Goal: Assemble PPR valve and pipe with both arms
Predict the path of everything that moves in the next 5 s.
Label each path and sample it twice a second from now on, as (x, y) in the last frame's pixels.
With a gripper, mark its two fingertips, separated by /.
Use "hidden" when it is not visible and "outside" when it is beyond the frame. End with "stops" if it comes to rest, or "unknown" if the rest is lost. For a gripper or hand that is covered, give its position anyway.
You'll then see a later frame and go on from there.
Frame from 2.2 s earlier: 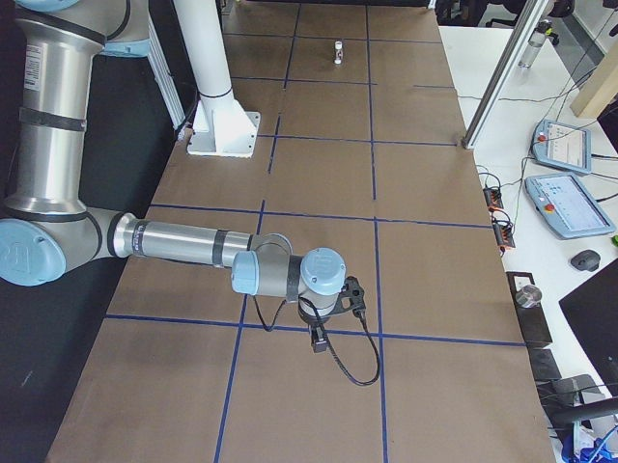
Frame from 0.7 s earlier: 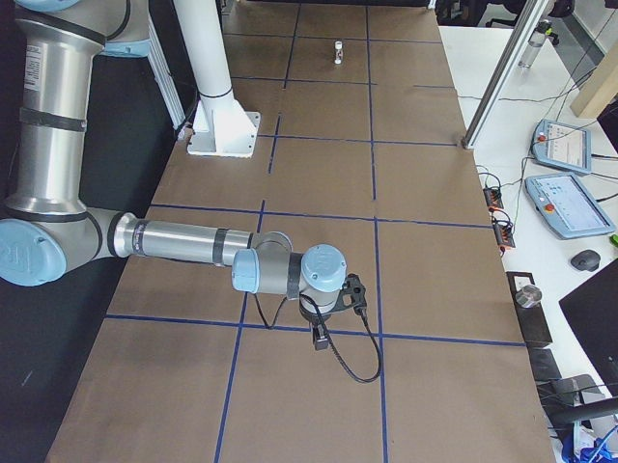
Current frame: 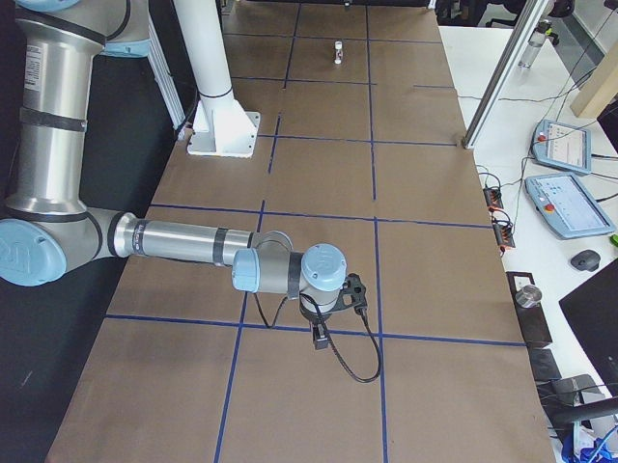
white PPR valve: (338, 52) (338, 52) (338, 52) (338, 52) (338, 52) (339, 52) (338, 60) (335, 83) (332, 107) (331, 123) (332, 126)
robot's left gripper: (350, 6)/(347, 13) (344, 29)/(343, 37) (340, 38)/(339, 47) (339, 40)/(337, 50) (339, 41)/(337, 50) (338, 45)/(337, 50) (339, 45)/(338, 48) (341, 51)/(342, 54) (327, 85)/(329, 90) (330, 116)/(333, 121) (332, 121)/(334, 126)

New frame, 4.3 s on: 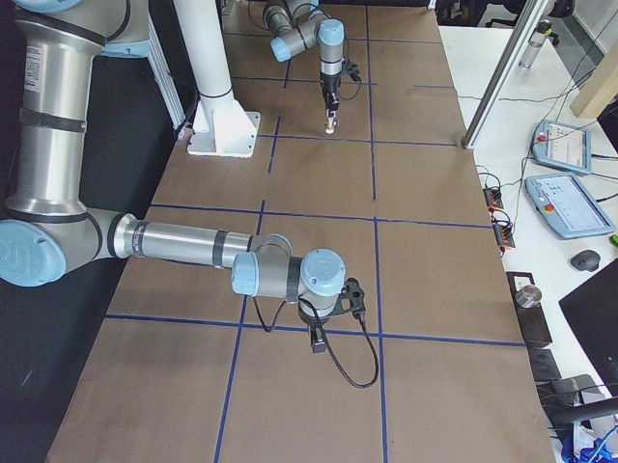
robot's left gripper: (328, 110)/(330, 114) (331, 120)/(334, 126) (332, 122)/(335, 127) (332, 121)/(335, 126) (332, 120)/(335, 126) (330, 113)/(337, 126) (329, 92)/(331, 104) (333, 56)/(329, 67) (344, 18)/(338, 27) outside/(337, 3) outside/(333, 1)
robot's right gripper: (308, 309)/(315, 342) (308, 309)/(315, 342) (309, 308)/(315, 342) (308, 309)/(315, 343) (308, 309)/(315, 343) (308, 309)/(315, 343) (308, 309)/(315, 343) (310, 307)/(316, 341) (317, 303)/(325, 336) (329, 290)/(336, 323) (338, 252)/(341, 283)

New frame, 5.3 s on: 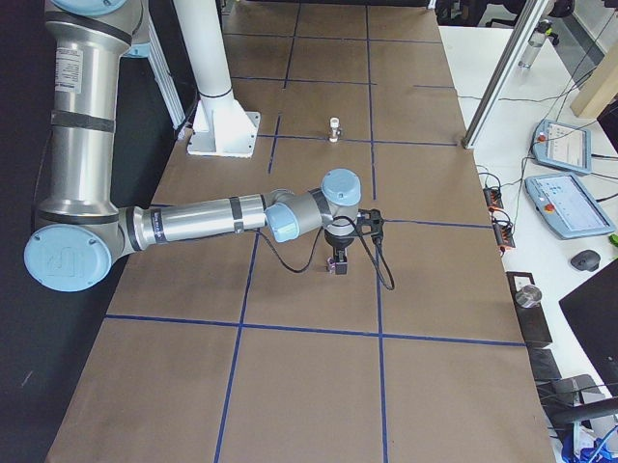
short metal pipe fitting: (332, 265) (332, 265) (332, 265) (332, 265) (332, 265) (337, 252) (342, 238) (345, 211) (343, 155) (341, 130) (339, 122)
robot's right gripper: (338, 243)/(340, 271) (333, 250)/(336, 276) (330, 248)/(333, 273) (329, 248)/(332, 273) (329, 248)/(332, 272) (331, 260)/(332, 270) (335, 250)/(336, 258) (349, 204)/(349, 211) (348, 144)/(346, 150) (337, 115)/(335, 120) (337, 106)/(334, 110)

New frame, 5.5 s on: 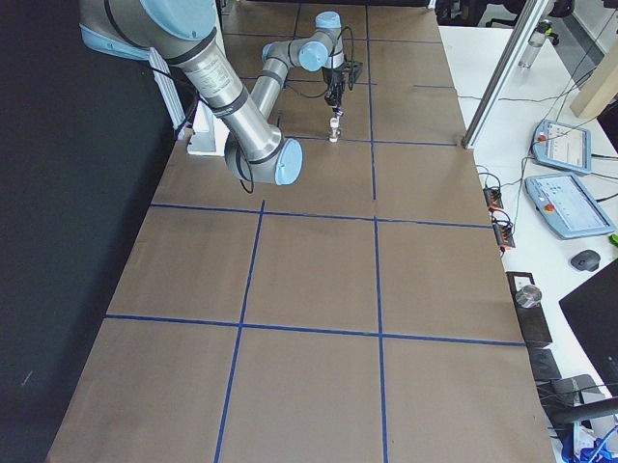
robot's right gripper: (338, 108)/(336, 112) (336, 109)/(333, 113) (335, 110)/(333, 114) (335, 111)/(333, 115) (333, 112)/(331, 116) (333, 113)/(331, 117) (335, 110)/(329, 119) (341, 105)/(335, 118) (360, 123)/(357, 138) (379, 158)/(382, 177) (376, 222)/(385, 247)

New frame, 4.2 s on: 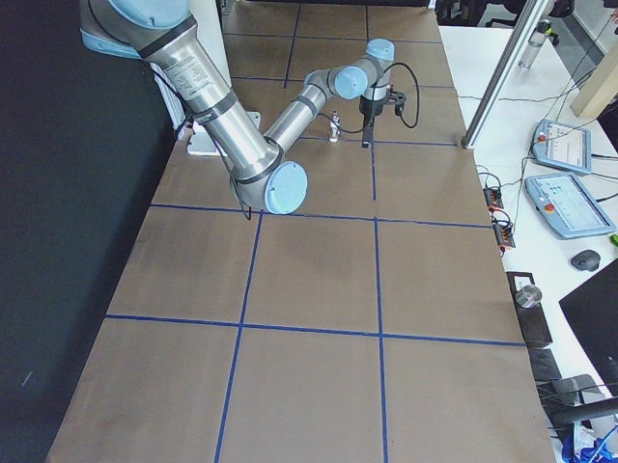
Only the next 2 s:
robot's right gripper: (367, 132)/(365, 148) (382, 177)/(387, 198) (367, 247)/(378, 274) (325, 303)/(334, 336) (315, 310)/(324, 344)

